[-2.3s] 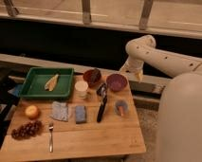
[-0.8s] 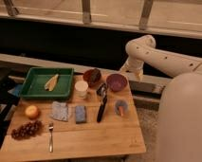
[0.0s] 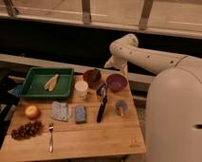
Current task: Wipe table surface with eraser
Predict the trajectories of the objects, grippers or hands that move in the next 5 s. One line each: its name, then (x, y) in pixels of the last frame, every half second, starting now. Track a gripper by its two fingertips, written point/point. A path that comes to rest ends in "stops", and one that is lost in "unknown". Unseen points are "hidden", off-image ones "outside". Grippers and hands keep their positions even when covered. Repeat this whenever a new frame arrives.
black eraser: (95, 76) (95, 76) (95, 76) (95, 76) (95, 76) (95, 76) (94, 76) (92, 76) (91, 75) (91, 73) (92, 72)
robot's right gripper: (109, 66)/(127, 73) (106, 65)/(125, 72) (97, 64)/(115, 70) (88, 64)/(105, 69) (86, 64)/(103, 69) (86, 66)/(103, 72) (88, 68)/(104, 73) (92, 69)/(100, 72) (95, 68)/(96, 69) (96, 66)/(97, 66) (99, 64)/(100, 64)

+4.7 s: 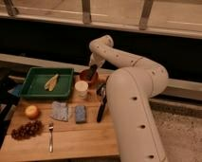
black eraser: (92, 72) (92, 72) (91, 82) (93, 95) (93, 98) (90, 106) (88, 119) (86, 126) (86, 130) (88, 137) (93, 136)
robot's right gripper: (97, 65)/(98, 66) (98, 64)/(99, 65) (97, 74)/(99, 74) (100, 89)/(101, 89) (100, 90)/(102, 90) (95, 96)/(97, 96) (93, 109)/(95, 109) (91, 119)/(93, 119) (91, 119)/(92, 120) (93, 127)/(94, 127) (98, 126)/(99, 126)

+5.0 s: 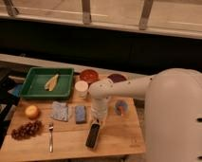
black eraser: (93, 136) (89, 136) (88, 139) (95, 137) (94, 131) (84, 136) (93, 142) (89, 137) (84, 136) (84, 140) (87, 139)
robot's right gripper: (98, 126)/(99, 126) (96, 124)/(97, 124) (90, 130)/(92, 130) (103, 128)/(104, 128) (101, 123)/(102, 123) (89, 126)/(91, 126) (98, 132)/(99, 133) (102, 127)/(103, 128) (87, 125)/(89, 125) (88, 131)/(90, 131) (97, 130)/(99, 130)

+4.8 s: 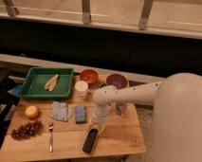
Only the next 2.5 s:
black eraser: (90, 141) (83, 136) (80, 134) (84, 135) (86, 133) (79, 131)
robot's right gripper: (96, 131)/(97, 132) (93, 126)/(94, 126) (81, 124)/(83, 124) (91, 125)/(92, 126) (92, 123)/(93, 123) (84, 122)/(85, 122)

